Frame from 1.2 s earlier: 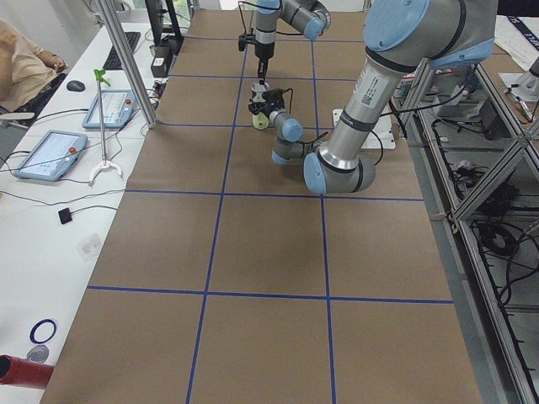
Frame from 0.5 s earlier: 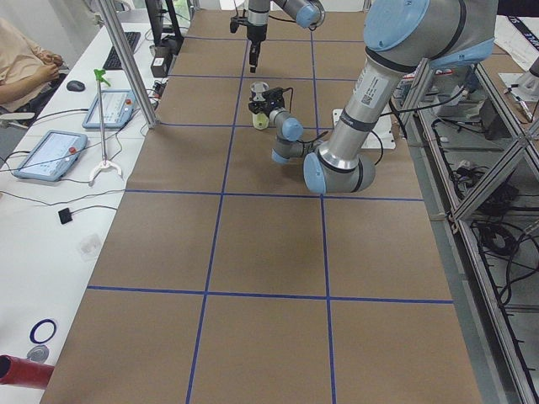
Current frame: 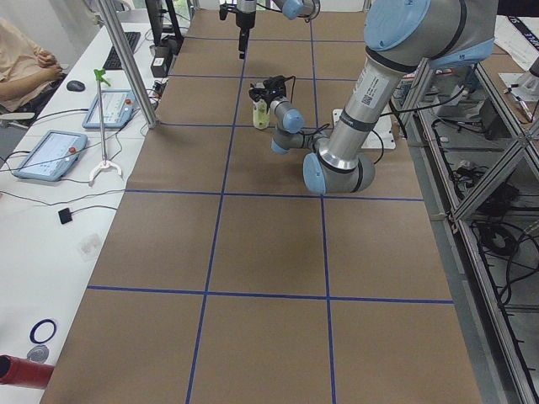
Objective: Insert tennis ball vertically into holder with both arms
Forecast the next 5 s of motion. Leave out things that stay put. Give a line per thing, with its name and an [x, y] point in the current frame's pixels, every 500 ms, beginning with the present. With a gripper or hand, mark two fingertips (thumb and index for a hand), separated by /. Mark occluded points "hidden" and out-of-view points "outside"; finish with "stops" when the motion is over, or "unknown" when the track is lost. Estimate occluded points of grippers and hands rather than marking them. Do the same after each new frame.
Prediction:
hand on the left: [58, 68]/[63, 74] [37, 47]/[37, 48] [16, 27]/[11, 22] [13, 23]/[8, 16] [13, 23]/[10, 16] outside outside outside [3, 17]/[1, 11] stops
hand on the right: [52, 57]/[55, 63] [58, 60]/[60, 66] [64, 63]/[65, 69] stops
robot's left gripper: [252, 85]/[270, 79] [248, 78]/[266, 72] [232, 98]/[251, 92] [215, 135]/[233, 127] [202, 172]/[221, 164] [186, 218]/[207, 205] [195, 247]/[216, 228] [183, 283]/[205, 263] [182, 293]/[205, 272] [199, 294]/[218, 267] [214, 311]/[229, 282]
robot's right gripper: [242, 59]/[244, 50] [236, 48]/[237, 38] [239, 32]/[237, 22] [250, 13]/[247, 4] [261, 7]/outside [264, 12]/[261, 4] stops

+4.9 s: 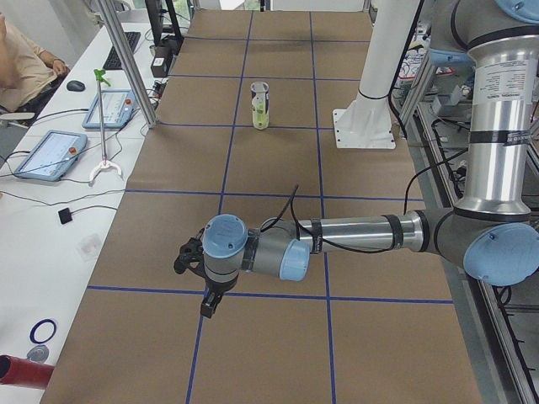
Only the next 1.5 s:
hand on the left: [3, 21]/[1, 15] [11, 24]/[8, 18] [36, 40]/[37, 38] [61, 55]/[65, 58]
robot's left gripper: [211, 309]/[227, 280] [221, 315]/[234, 285] stops

